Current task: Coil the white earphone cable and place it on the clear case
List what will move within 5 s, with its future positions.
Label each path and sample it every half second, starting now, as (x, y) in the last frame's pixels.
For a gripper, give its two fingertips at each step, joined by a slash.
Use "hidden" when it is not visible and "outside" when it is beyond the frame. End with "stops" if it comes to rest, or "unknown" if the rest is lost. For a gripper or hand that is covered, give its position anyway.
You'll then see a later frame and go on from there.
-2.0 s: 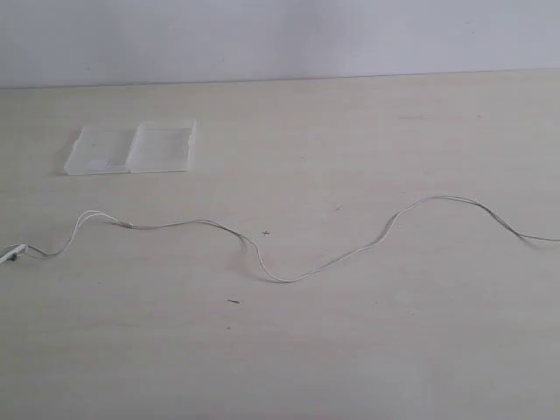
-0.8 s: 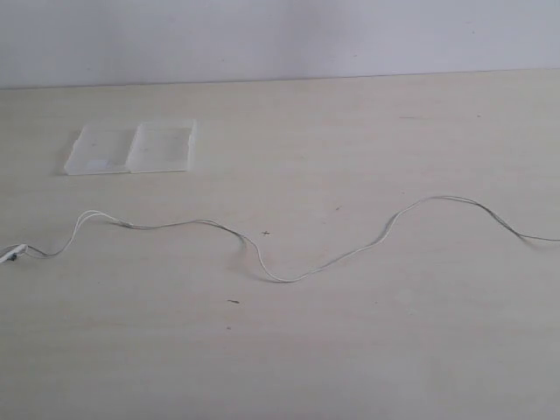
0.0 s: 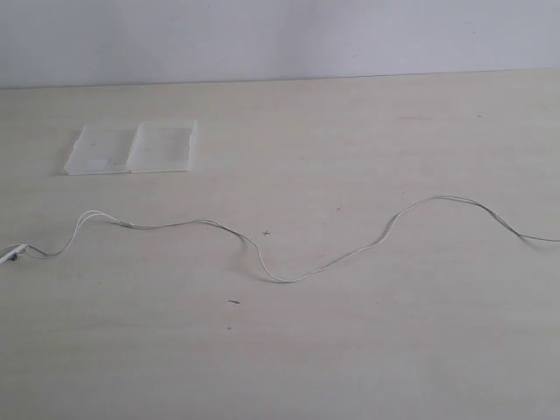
white earphone cable: (267, 237) (267, 237) (267, 237) (267, 237) (267, 237) (267, 237) (267, 237) (268, 236) (271, 214) (274, 167) (269, 142)
robot's right gripper: outside outside (358, 206)/(359, 199) (249, 256)/(273, 229) (238, 271)/(264, 248) (242, 277)/(268, 254) (244, 281)/(268, 259) (248, 284)/(268, 267) (289, 218)/(290, 217) (301, 29)/(302, 28) outside

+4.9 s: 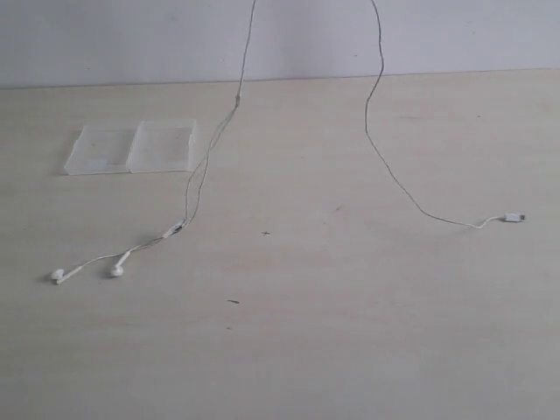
white earphone cable: (267, 144) (278, 131) (311, 122) (343, 124) (341, 140) (340, 156) (319, 135) (334, 166) (334, 132) (319, 135) (339, 158)
robot's left gripper: outside outside outside outside outside outside outside outside outside (140, 22)/(164, 53) (291, 53)/(317, 110)

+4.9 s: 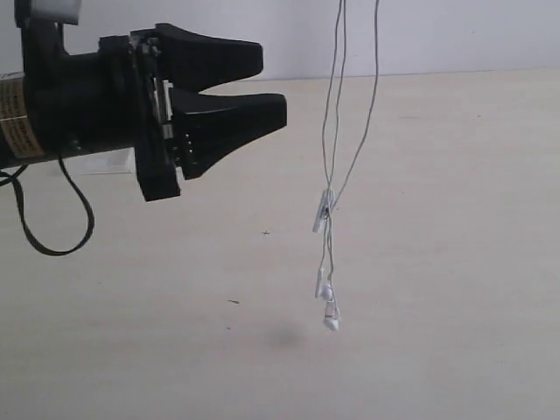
white earphone cable: (338, 165) (345, 129) (318, 147) (346, 131) (327, 150) (340, 134) (346, 151) (338, 143) (339, 142) (344, 145) (338, 137)
robot's left gripper: (270, 55)/(295, 110) (360, 65)/(394, 122) (391, 61)/(430, 110) (388, 77)/(421, 127) (387, 92)/(401, 111) (388, 97)/(396, 108) (385, 76)/(404, 100) (388, 53)/(408, 72) (395, 63)/(398, 65) (387, 70)/(406, 89) (391, 91)/(395, 95)

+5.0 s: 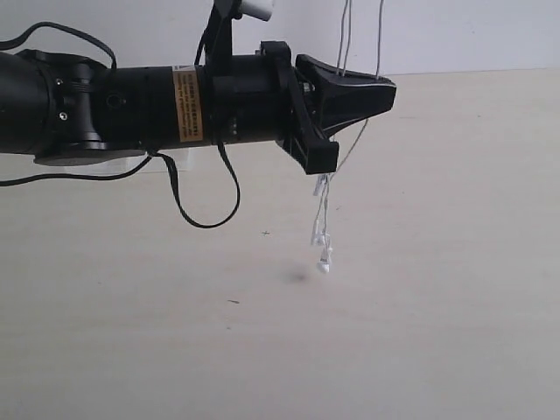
white earphone cable: (338, 137) (345, 143) (325, 143) (299, 140) (272, 138) (302, 118) (255, 136) (267, 156) (279, 152) (284, 143) (281, 136)
robot's left gripper: (391, 91)/(395, 95) (394, 83)/(395, 83) (400, 37)/(401, 38) (383, 24)/(384, 25) outside outside outside (326, 7)/(327, 8) (326, 8)/(327, 8) (324, 7)/(324, 7) outside
robot's right gripper: outside outside outside outside outside outside (485, 153)/(546, 108) (481, 22)/outside (445, 122)/(508, 99) (374, 105)/(440, 64) (285, 162)/(347, 110)

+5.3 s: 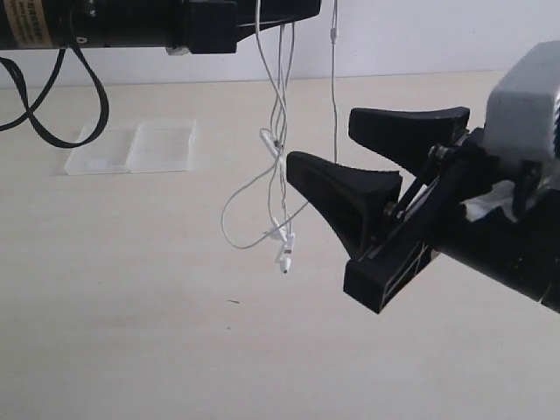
white earphone cable: (281, 140) (283, 137) (285, 134) (289, 132) (298, 137) (308, 140) (312, 149) (337, 136) (338, 143) (337, 161) (335, 178)
robot's left gripper: outside outside outside outside outside outside (316, 30)/(317, 31) (298, 46)/(299, 47) (286, 55)/(287, 56) (282, 94)/(311, 119) (266, 162)/(302, 199)
robot's right gripper: (287, 158)/(349, 116) (292, 139)/(355, 103) (260, 149)/(323, 115) (237, 155)/(291, 130) (263, 136)/(281, 129) (285, 131)/(290, 130) (297, 145)/(301, 143) (333, 137)/(337, 135) (336, 142)/(340, 140) (335, 150)/(339, 148) (334, 151)/(339, 149)

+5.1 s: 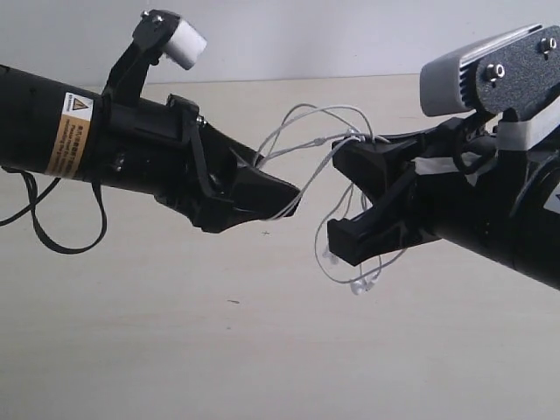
white earphone cable: (335, 182) (346, 180) (338, 202) (307, 252) (295, 219) (295, 187) (315, 155) (323, 145) (318, 145) (305, 147) (292, 149)
robot's left gripper: (264, 167)/(301, 205) (267, 130)/(308, 163) (280, 143)/(311, 195) (275, 45)/(314, 96) (270, 50)/(313, 95) (278, 93)/(319, 131) (275, 138)/(314, 170) (281, 138)/(320, 174) (280, 96)/(324, 139) (258, 70)/(299, 119) (118, 108)/(119, 109)
robot's right gripper: (336, 152)/(340, 150) (345, 178)/(349, 176) (345, 198)/(349, 196) (320, 249)/(323, 246) (330, 191)/(332, 186) (312, 160)/(314, 155) (322, 124)/(326, 120) (340, 99)/(344, 95) (370, 125)/(373, 121) (357, 126)/(360, 122) (303, 108)/(306, 104)

